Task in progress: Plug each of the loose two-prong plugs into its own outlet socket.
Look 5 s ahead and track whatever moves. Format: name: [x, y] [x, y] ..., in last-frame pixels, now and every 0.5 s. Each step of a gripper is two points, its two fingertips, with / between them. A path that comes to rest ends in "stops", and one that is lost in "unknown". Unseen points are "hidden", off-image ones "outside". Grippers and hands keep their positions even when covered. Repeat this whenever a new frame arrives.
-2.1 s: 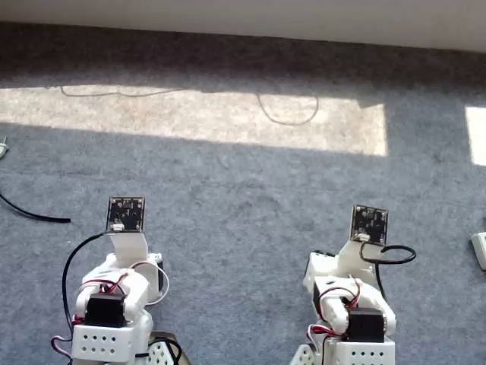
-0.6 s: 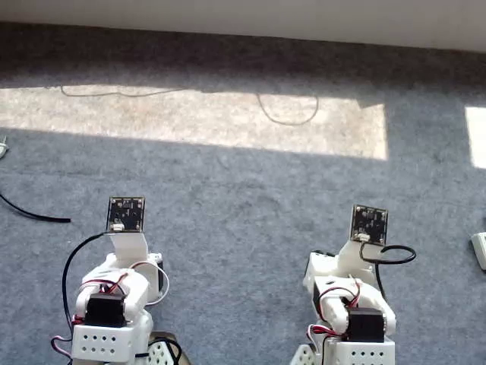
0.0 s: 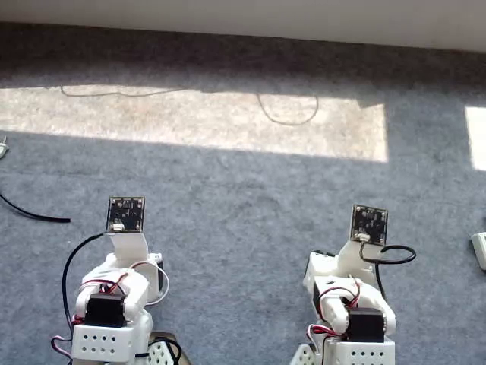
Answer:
right gripper: [316, 252]/[325, 253] [316, 252]/[325, 253] [316, 252]/[325, 253] [316, 252]/[325, 253] [358, 230]/[367, 233] [428, 194]/[438, 200] [454, 200]/[467, 204] outside outside outside outside

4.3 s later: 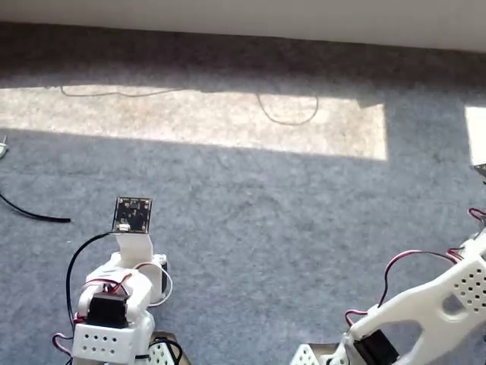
white outlet socket with black cord: hidden hidden hidden hidden [412, 129] [280, 116] [268, 178] stops
right gripper: outside outside outside outside [410, 114]/[431, 126] [275, 106]/[297, 116] [260, 166]/[281, 180] [260, 134]/[302, 151] [389, 173]/[417, 183] [457, 220]/[481, 210] [444, 247]/[472, 215]

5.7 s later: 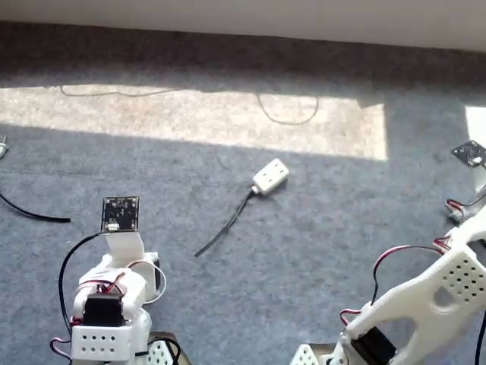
white two-prong plug with black cord: [462, 217] hidden [406, 71] [311, 114] [179, 177] [202, 192] [202, 192] [202, 192] [202, 192] [201, 192] [197, 191]
left gripper: [130, 267]/[137, 267] [130, 267]/[137, 267] [130, 267]/[137, 267] [113, 264]/[123, 260] [85, 259]/[103, 245] [69, 242]/[110, 216] [99, 200]/[157, 192] [124, 183]/[164, 184] [174, 194]/[206, 200] [182, 192]/[209, 195] [189, 190]/[204, 191]
right gripper: [458, 227]/[472, 214] [463, 178]/[477, 171] [428, 99]/[442, 104] [306, 109]/[321, 115] [167, 171]/[186, 171] [214, 156]/[248, 156] [387, 178]/[410, 186] [352, 256]/[368, 258] [337, 263]/[347, 265] [334, 264]/[343, 267] [333, 263]/[342, 266]

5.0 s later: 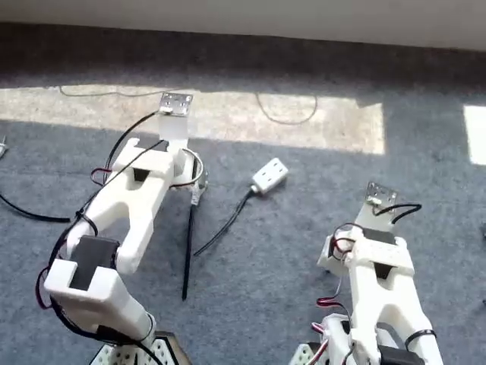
white two-prong plug with black cord: [197, 191] [203, 192] [210, 193] [208, 190] [213, 187] [219, 185] [226, 177] [249, 196] [260, 205] [265, 212] [263, 211]
left gripper: [189, 190]/[204, 191] [195, 191]/[210, 193] [203, 192]/[217, 195] [201, 189]/[216, 192] [208, 182]/[225, 184] [216, 175]/[234, 176] [220, 173]/[237, 178] [241, 192]/[257, 200] [253, 200]/[268, 209] [259, 207]/[273, 217] [256, 206]/[269, 217]
right gripper: [333, 263]/[342, 266] [333, 263]/[342, 266] [333, 263]/[342, 266] [333, 263]/[342, 266] [333, 263]/[342, 266] [333, 262]/[342, 265] [334, 250]/[344, 253] [324, 211]/[340, 213] [301, 200]/[321, 199] [279, 204]/[301, 200] [267, 209]/[288, 203]

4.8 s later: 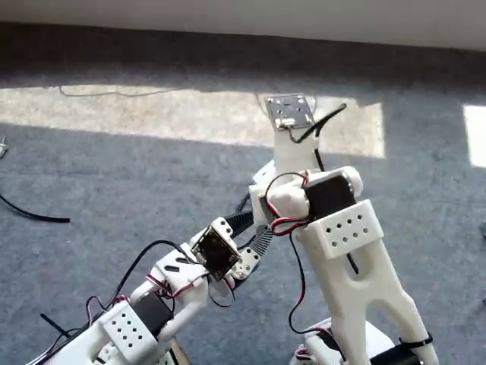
white two-prong plug with black cord: [267, 218] [257, 202] [250, 198] [241, 190] [243, 185] hidden [271, 156] [274, 159] [277, 162] [275, 161] [271, 155]
left gripper: [260, 212]/[274, 224] [250, 198]/[263, 208] [245, 193]/[258, 201] [237, 184]/[250, 193] [238, 181]/[251, 188] [249, 171]/[263, 176] [259, 165]/[273, 161] [263, 167]/[277, 161] [265, 172]/[279, 165] [264, 171]/[277, 163] [261, 164]/[274, 155]
right gripper: [269, 214]/[290, 207] [272, 204]/[291, 202] [300, 208]/[317, 209] [338, 220]/[350, 224] [349, 221]/[359, 225] stops

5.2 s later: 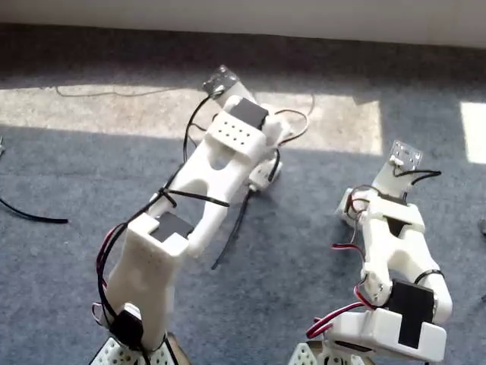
white outlet socket with black cord: [264, 174] [264, 174] [264, 174] [264, 174] [264, 174] [266, 174] [257, 182] [240, 197] [233, 202] [230, 202] [229, 203]
white two-prong plug with black cord: [269, 152] [270, 156] [270, 160] [270, 161] [270, 160] [273, 162] [268, 167] [256, 176] [252, 179] [252, 178] [240, 182]
left gripper: [260, 160]/[273, 151] [261, 163]/[273, 154] [262, 169]/[274, 159] [262, 170]/[274, 160] [263, 169]/[274, 158] [265, 170]/[277, 160] [259, 175]/[272, 165] [247, 184]/[260, 177] [241, 185]/[256, 184] [237, 180]/[259, 189] [217, 183]/[238, 198]

